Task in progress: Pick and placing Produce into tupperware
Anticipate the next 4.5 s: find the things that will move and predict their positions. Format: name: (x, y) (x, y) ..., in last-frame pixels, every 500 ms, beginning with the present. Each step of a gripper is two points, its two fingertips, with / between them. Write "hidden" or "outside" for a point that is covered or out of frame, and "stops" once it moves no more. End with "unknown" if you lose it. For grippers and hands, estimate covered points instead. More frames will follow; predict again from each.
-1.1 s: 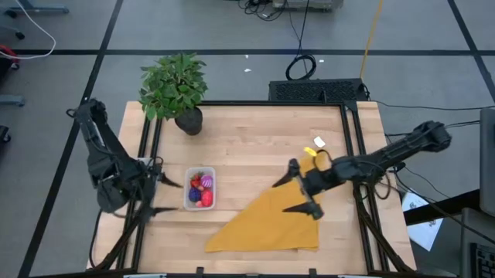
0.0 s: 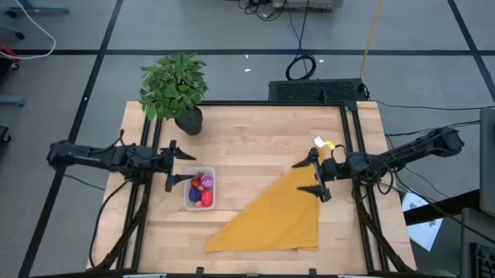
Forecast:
robot's left gripper: (197, 161)/(196, 178) (187, 150)/(187, 166) (191, 155)/(189, 172) (195, 158)/(192, 175) stops
robot's right gripper: (296, 189)/(291, 169) (317, 171)/(310, 152) (321, 174)/(313, 157) stops

